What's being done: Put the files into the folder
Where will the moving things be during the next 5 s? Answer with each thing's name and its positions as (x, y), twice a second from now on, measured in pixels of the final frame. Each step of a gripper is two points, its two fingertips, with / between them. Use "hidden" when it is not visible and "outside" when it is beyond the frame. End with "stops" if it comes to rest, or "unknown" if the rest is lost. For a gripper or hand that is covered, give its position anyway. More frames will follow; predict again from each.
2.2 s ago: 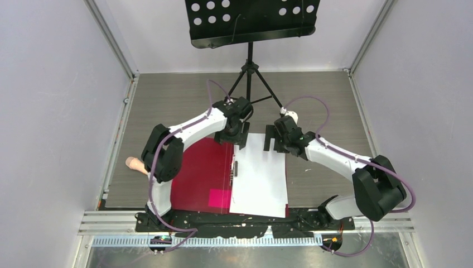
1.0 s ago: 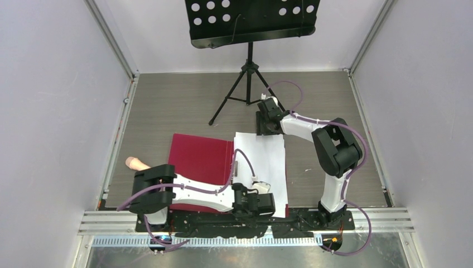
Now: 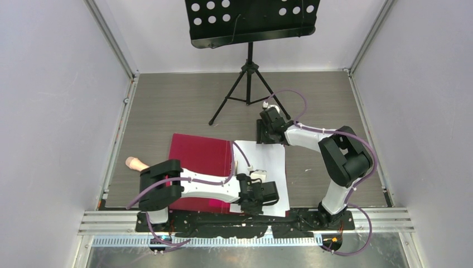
robot's left gripper: (255, 212)/(255, 212) (253, 207)/(254, 207) (219, 188)/(237, 192) (224, 191)/(237, 196) (229, 191)/(241, 195) (230, 192)/(241, 195) (231, 192)/(241, 195) (233, 192)/(243, 195) (234, 192)/(244, 195) (233, 191)/(244, 195) (230, 168)/(243, 171)
robot's right gripper: (257, 141)/(267, 140) (257, 135)/(275, 135) (274, 163)/(292, 166) (276, 179)/(293, 184) (272, 184)/(289, 188) (272, 189)/(287, 191) (272, 192)/(289, 192) (269, 191)/(286, 191) (270, 189)/(289, 189) (276, 188)/(296, 187) (279, 164)/(298, 168)

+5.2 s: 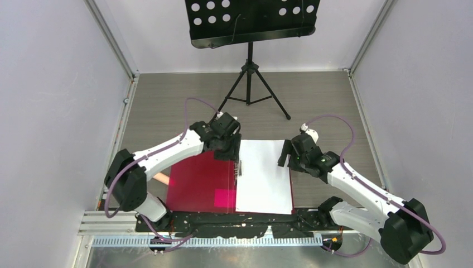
robot's left gripper: (228, 160)/(238, 161) (229, 153)/(231, 153) (232, 147)/(232, 147) (231, 145)/(231, 145) (231, 145)/(231, 145) (231, 145)/(231, 145) (228, 148)/(228, 148) (226, 164)/(229, 164) (233, 153)/(238, 152) (237, 148)/(239, 148) (238, 151)/(239, 151)
robot's right gripper: (279, 161)/(297, 166) (283, 154)/(295, 157) (279, 142)/(288, 144) (283, 144)/(289, 145) (281, 143)/(286, 144) (278, 142)/(292, 145) (277, 168)/(295, 171) (277, 181)/(284, 181) (261, 174)/(265, 174) (255, 171)/(258, 171) (255, 171)/(258, 171)

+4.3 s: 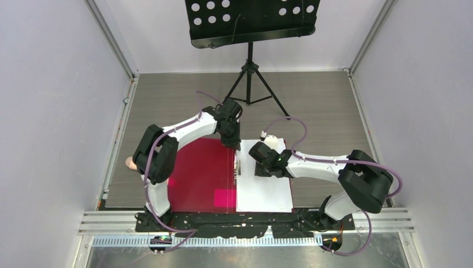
robot's left gripper: (237, 149)/(239, 148) (237, 150)/(238, 150) (237, 153)/(238, 152) (238, 154)/(239, 154) (236, 164)/(236, 164) (237, 167)/(238, 167) (236, 162)/(238, 162) (229, 159)/(232, 159) (226, 165)/(229, 165) (223, 164)/(227, 164) (229, 159)/(235, 159)
robot's right gripper: (256, 171)/(259, 171) (255, 171)/(258, 171) (254, 171)/(258, 172) (254, 172)/(257, 172) (253, 171)/(256, 172) (253, 172)/(256, 172) (248, 167)/(252, 167) (245, 164)/(248, 164) (242, 166)/(245, 166) stops

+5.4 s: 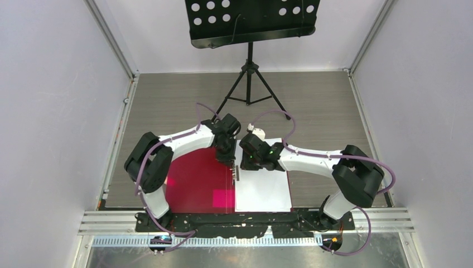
robot's left gripper: (230, 165)/(233, 166) (232, 168)/(234, 168) (234, 168)/(234, 168) (233, 168)/(234, 168) (234, 162)/(236, 163) (230, 166)/(233, 166) (230, 165)/(234, 165) (239, 159)/(243, 159) (239, 162)/(241, 161) (237, 163)/(239, 163) (237, 164)/(238, 164)
robot's right gripper: (241, 166)/(244, 166) (238, 168)/(241, 168) (233, 167)/(236, 167) (231, 170)/(234, 170) (233, 176)/(235, 176) (236, 178)/(238, 178) (240, 179)/(242, 179) stops

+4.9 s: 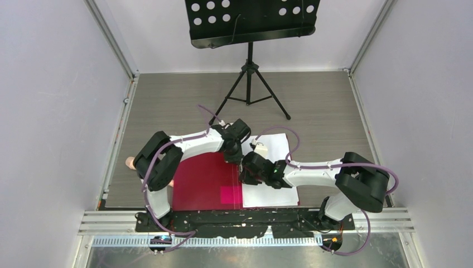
stack of white paper: (268, 170) (268, 170) (268, 168) (268, 166) (267, 164) (266, 166) (264, 163) (262, 160) (261, 166) (261, 170) (261, 170)
robot's left gripper: (237, 163)/(238, 163) (237, 164)/(238, 164) (237, 164)/(237, 164) (237, 165)/(237, 164) (237, 165)/(237, 165) (237, 163)/(237, 163) (237, 163)/(237, 162) (236, 164)/(236, 164) (229, 167)/(230, 167) (207, 151)/(216, 149) (173, 159)/(194, 152)
robot's right gripper: (242, 179)/(243, 179) (241, 178)/(244, 178) (244, 177)/(246, 177) (245, 177)/(246, 178) (247, 178)/(248, 178) (244, 177)/(245, 177) (243, 176)/(245, 176) (245, 175)/(249, 175) (255, 173)/(260, 173) (239, 169)/(250, 166) (231, 172)/(243, 165)

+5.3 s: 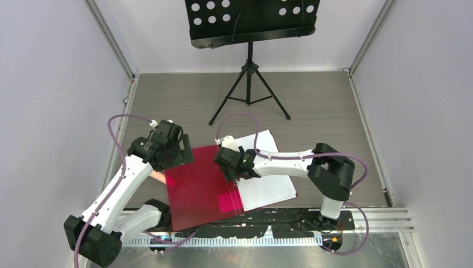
red folder: (228, 178) (228, 178) (243, 168) (245, 167) (245, 167) (245, 167) (246, 166) (250, 164) (255, 165) stops
stack of white paper: (261, 170) (261, 170) (276, 163) (277, 162) (277, 162) (277, 162) (275, 163) (265, 167) (264, 169) (264, 169) hidden
robot's left gripper: (169, 166)/(190, 160) (168, 167)/(189, 161) (169, 167)/(191, 161) (180, 178)/(201, 172) (188, 181)/(207, 174) (190, 179)/(209, 173) (192, 166)/(211, 160) (212, 147)/(231, 145) (233, 143)/(254, 144) (256, 150)/(277, 152) (241, 170)/(261, 171)
robot's right gripper: (230, 174)/(242, 167) (231, 173)/(242, 167) (247, 163)/(257, 160) (247, 163)/(257, 161) (246, 164)/(256, 161) (243, 164)/(256, 161) (247, 165)/(254, 164) (231, 168)/(241, 166) (260, 151)/(276, 153) (286, 148)/(303, 153) (276, 159)/(294, 162)

